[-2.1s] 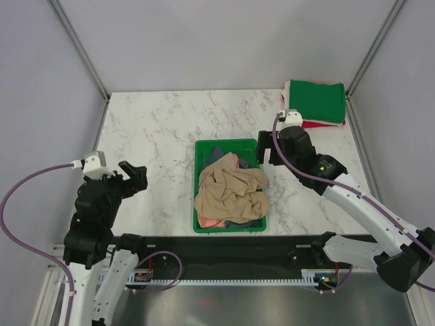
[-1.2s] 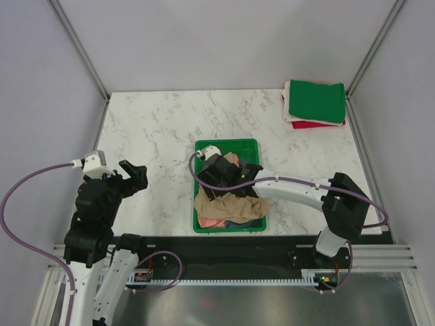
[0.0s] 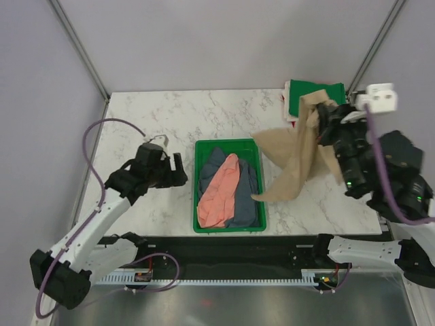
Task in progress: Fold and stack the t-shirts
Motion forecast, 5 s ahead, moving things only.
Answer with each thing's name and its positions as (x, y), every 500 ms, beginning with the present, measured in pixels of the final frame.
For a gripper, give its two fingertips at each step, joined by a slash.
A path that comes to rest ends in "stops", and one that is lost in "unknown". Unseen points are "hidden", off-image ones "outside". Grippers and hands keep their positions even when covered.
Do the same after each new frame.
tan t-shirt: (298, 149) (306, 171) (300, 179) (292, 186) (286, 187) (233, 136) (224, 114) (241, 154) (242, 156) stops
green plastic bin: (230, 185) (226, 185) (175, 155) (143, 129) (138, 109) stops
salmon pink t-shirt: (218, 194) (215, 193) (177, 162) (150, 132) (144, 110) stops
blue-grey t-shirt: (232, 189) (229, 188) (177, 153) (147, 127) (139, 107) stops
robot's left gripper: (166, 179)/(186, 177) (194, 182)/(195, 182) (157, 172)/(157, 172) (140, 153)/(140, 153) (137, 125)/(135, 108) (130, 136)/(135, 119) (122, 151)/(135, 139) (125, 168)/(140, 157) (128, 172)/(142, 162) stops
robot's right gripper: (321, 102)/(321, 102) (327, 119)/(327, 119) (319, 131)/(319, 131) (299, 142)/(299, 142) (284, 146)/(284, 146) (209, 71)/(209, 71) (290, 120)/(317, 120) (282, 139)/(304, 144) (209, 133)/(221, 131) (202, 135)/(212, 131) (208, 133)/(212, 131)

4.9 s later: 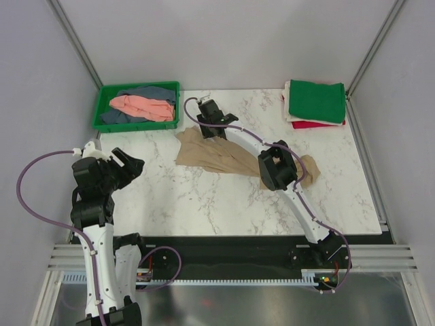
tan t-shirt: (243, 157) (243, 157) (223, 125) (220, 185) (212, 202) (213, 202) (214, 192) (235, 152) (246, 135) (257, 157) (254, 159)
robot's left gripper: (128, 171)/(142, 161) (128, 171)/(142, 161) (128, 171)/(142, 161) (129, 171)/(141, 162) (162, 174)/(175, 168) (173, 177)/(184, 173) (189, 197)/(197, 195) (194, 155)/(194, 155) (197, 111)/(214, 111) (180, 156)/(198, 156) (185, 144)/(198, 140)
robot's right gripper: (206, 134)/(214, 131) (214, 131)/(214, 131) (259, 89)/(259, 89) (288, 160)/(288, 160) (278, 168)/(278, 168) (282, 164)/(282, 164) (293, 132)/(293, 132) (307, 132)/(307, 132) (330, 138)/(330, 138) (322, 148)/(322, 148) (311, 158)/(311, 158)

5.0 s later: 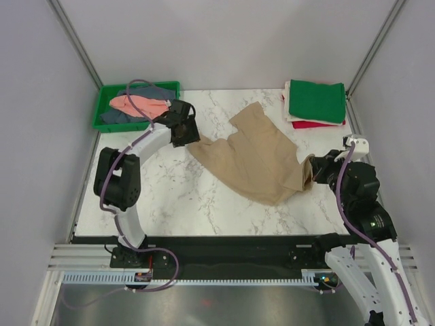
tan t-shirt: (254, 159) (252, 160) (252, 160) (252, 160) (252, 160) (252, 160) (252, 160) (250, 160) (246, 160) stops
robot's left gripper: (185, 144)/(198, 140) (228, 122)/(237, 121) (233, 132)/(242, 132) (236, 134)/(236, 134) (231, 125)/(232, 125) (232, 134)/(240, 135) (236, 134)/(242, 134) (233, 135)/(234, 135) (222, 130)/(222, 130) (221, 135)/(232, 135) (224, 138)/(227, 138)
robot's right gripper: (311, 158)/(311, 158) (298, 167)/(298, 167) (295, 167)/(295, 167) (295, 167)/(295, 167) (295, 167)/(295, 167) (294, 167)/(294, 167) stops

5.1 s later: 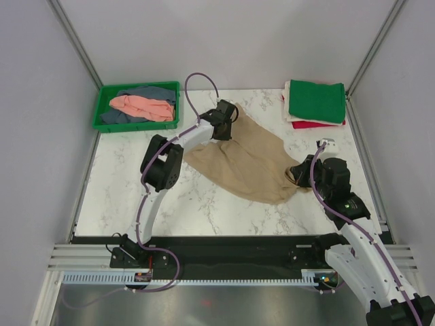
tan t-shirt: (245, 160) (239, 161) (237, 160) (237, 160) (237, 160) (237, 160) (237, 155) (243, 143) (262, 191) (235, 192) (230, 202)
robot's left gripper: (224, 138)/(226, 138) (218, 134)/(218, 134) (211, 131)/(212, 131) (204, 140)/(214, 140) (211, 137)/(219, 137) (217, 136)/(217, 136) (204, 118)/(204, 118) (124, 114)/(124, 114) (94, 123)/(94, 123) (145, 128)/(145, 128) (135, 151)/(153, 144)
robot's right gripper: (291, 169)/(291, 169) (291, 169)/(291, 169) (291, 169)/(291, 169) (291, 169)/(291, 169) (290, 170)/(290, 170) (290, 170)/(290, 170) (294, 164)/(294, 164) (386, 132)/(386, 132) outside (283, 98)/(287, 98) (270, 107)/(290, 110)

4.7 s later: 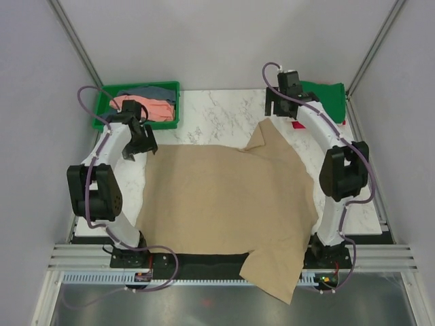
tan t-shirt: (230, 202) (229, 201) (229, 201) (229, 201) (229, 201) (229, 200) (229, 200) (230, 199) (230, 197) (228, 175) (226, 172)
robot's left gripper: (135, 159)/(153, 153) (146, 165)/(162, 160) (136, 168)/(153, 163) (137, 168)/(153, 163) (138, 168)/(154, 163) (138, 168)/(154, 163) (139, 169)/(154, 164) (155, 170)/(168, 165) (163, 170)/(174, 165) (160, 146)/(169, 141) (155, 149)/(165, 142)
robot's right gripper: (270, 112)/(289, 112) (260, 128)/(274, 130) (255, 140)/(264, 143) (255, 139)/(266, 142) (260, 142)/(262, 143) (246, 127)/(247, 127) (246, 121)/(260, 123) (266, 147)/(282, 148) (268, 153)/(283, 154) (263, 123)/(276, 125) (260, 121)/(274, 124)

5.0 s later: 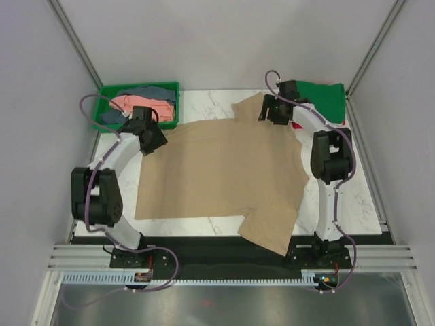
tan t-shirt: (226, 172) (226, 172) (226, 172) (226, 172) (226, 172) (226, 171) (226, 170) (226, 163) (226, 155) (226, 151) (225, 149)
robot's left gripper: (153, 150)/(164, 143) (143, 199)/(153, 190) (152, 220)/(162, 211) (155, 211)/(157, 209) (160, 202)/(160, 202) (161, 200)/(161, 200) (161, 200)/(161, 200) (163, 191)/(163, 191) (159, 180)/(159, 180) (156, 173)/(156, 173) (155, 170)/(155, 170)
robot's right gripper: (260, 120)/(274, 123) (253, 145)/(268, 146) (254, 166)/(268, 167) (259, 178)/(273, 180) (253, 218)/(270, 218) (264, 243)/(277, 241) (270, 241)/(270, 241) (267, 200)/(267, 200) (274, 167)/(274, 167) (270, 151)/(270, 151) (273, 136)/(273, 136)

